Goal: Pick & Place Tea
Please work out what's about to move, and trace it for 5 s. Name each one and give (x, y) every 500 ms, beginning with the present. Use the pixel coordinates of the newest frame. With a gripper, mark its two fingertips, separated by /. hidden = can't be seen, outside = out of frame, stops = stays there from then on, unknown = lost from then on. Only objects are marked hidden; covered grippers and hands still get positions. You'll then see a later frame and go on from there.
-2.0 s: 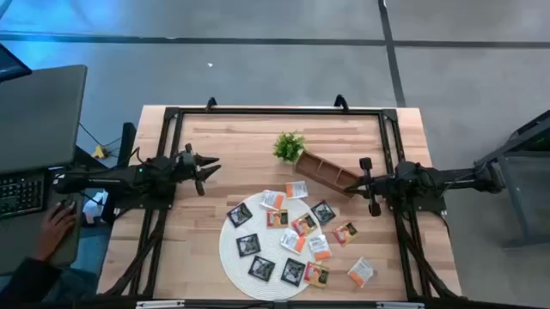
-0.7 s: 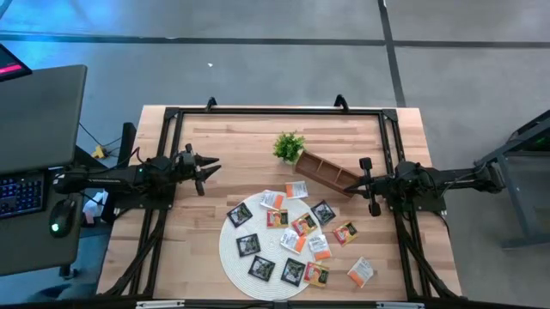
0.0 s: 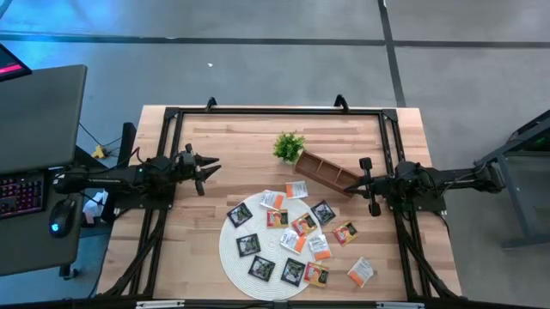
robot's left gripper: (219, 161)/(221, 166) (219, 160)/(221, 166) (219, 160)/(221, 166) (219, 161)/(221, 166) (219, 161)/(221, 166) (219, 159)/(221, 164) (218, 156)/(220, 161) (221, 152)/(224, 161) (222, 143)/(227, 154) stops
robot's right gripper: (343, 191)/(343, 191) (343, 191)/(343, 191) (343, 191)/(343, 191) (342, 183)/(342, 182) (342, 180)/(342, 179) (345, 181)/(345, 180) (346, 168)/(347, 165) (320, 173)/(322, 163) (299, 186)/(301, 178) (299, 189)/(301, 179) (303, 189)/(304, 184)

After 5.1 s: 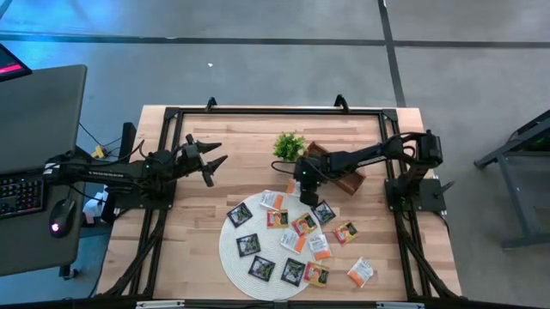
white and orange tea bag: (297, 188) hidden hidden hidden hidden hidden (337, 160) stops
robot's left gripper: (222, 144)/(228, 156) (222, 144)/(228, 156) (222, 144)/(228, 156) (222, 144)/(228, 156) (222, 144)/(228, 156) (233, 167)/(237, 174) (257, 187)/(262, 194) (258, 190)/(262, 194) (259, 189)/(262, 193) (264, 190)/(266, 193) (267, 189)/(267, 189)
robot's right gripper: (303, 187)/(304, 185) (319, 169)/(319, 168) (337, 152)/(337, 152) (336, 157)/(336, 157) (331, 158)/(327, 152) (281, 193)/(279, 185) (277, 203)/(277, 202) (277, 201)/(277, 201) (277, 201)/(277, 201) (276, 200)/(276, 200) (276, 197)/(276, 194)

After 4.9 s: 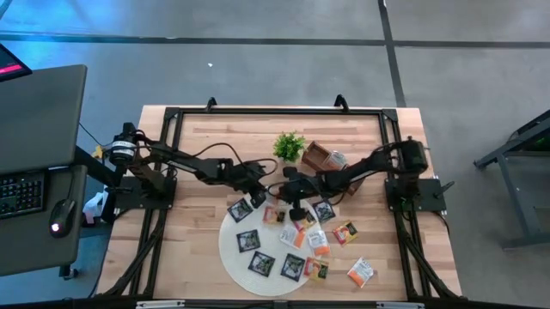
white and orange tea bag: (272, 194) (277, 190) (278, 185) (281, 182) (285, 180) hidden hidden hidden (340, 154) (336, 159) (338, 159)
robot's left gripper: (266, 190)/(267, 191) (276, 183)/(276, 183) (275, 181)/(275, 181) (276, 179)/(276, 181) (272, 173)/(273, 180) (261, 159)/(264, 166) (259, 155)/(261, 162) (257, 155)/(260, 162) (257, 155)/(259, 162) (258, 151)/(260, 158) (255, 148)/(258, 154)
robot's right gripper: (275, 198)/(275, 196) (277, 185)/(278, 178) (277, 182)/(277, 179) (276, 182)/(276, 182) (282, 183)/(282, 183) (331, 158)/(331, 158) (333, 158)/(333, 158) (336, 156)/(336, 156) (345, 153)/(345, 153) (338, 160)/(338, 160) (338, 160)/(338, 160)

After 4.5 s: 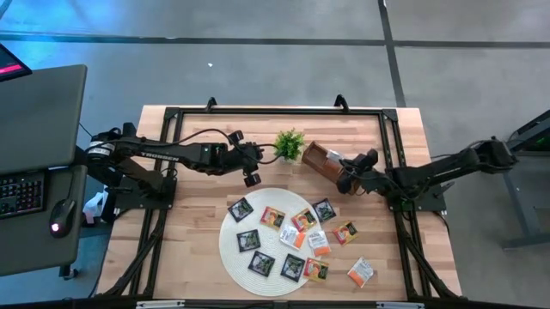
white and orange tea bag: (319, 243) (319, 243) (319, 243) (319, 243) (319, 243) (319, 243) (317, 243) (317, 241) (323, 211) (331, 182) (337, 166)
robot's right gripper: (338, 160)/(338, 160) (338, 160)/(338, 160) (344, 161)/(344, 161) (344, 162)/(345, 161) (332, 163)/(336, 158) (314, 218)/(314, 212) (315, 236)/(315, 229) (316, 234)/(316, 233) (321, 215)/(321, 215) (339, 162)/(339, 162) (342, 160)/(342, 159)

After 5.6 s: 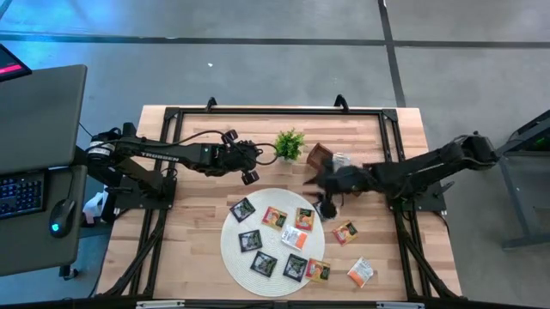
white and orange tea bag: (294, 238) (292, 239) (291, 240) (297, 228) (315, 195) (333, 162) (336, 161) stops
red and yellow tea bag: (305, 219) hidden hidden hidden hidden (310, 202) stops
robot's left gripper: (251, 148)/(255, 155) (249, 159)/(252, 166) (246, 160)/(248, 167) (246, 161)/(248, 167) (246, 160)/(249, 166) (250, 159)/(253, 165) stops
robot's right gripper: (302, 194)/(302, 186) (287, 232)/(283, 223) (290, 236)/(286, 227) (290, 233)/(290, 232) (307, 193)/(307, 192) (337, 158)/(337, 158) (341, 156)/(341, 156) (342, 154)/(342, 154) (337, 160)/(341, 157) (333, 160)/(339, 154) (336, 234)/(337, 226)

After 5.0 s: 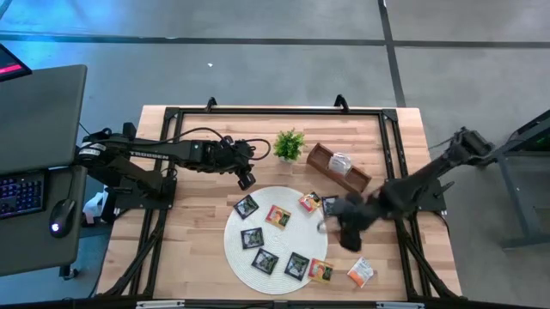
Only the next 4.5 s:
white and orange tea bag: (361, 272) (361, 272) (361, 272) (355, 259) (348, 246) (336, 199) hidden hidden hidden hidden
robot's right gripper: (336, 234)/(337, 226) (368, 261)/(373, 256) (363, 263)/(368, 259) (363, 268)/(366, 264) (354, 252)/(354, 252) (340, 186)/(340, 186) (342, 157)/(342, 157) (343, 160)/(343, 159) (342, 159)/(346, 152) (339, 166)/(342, 159)

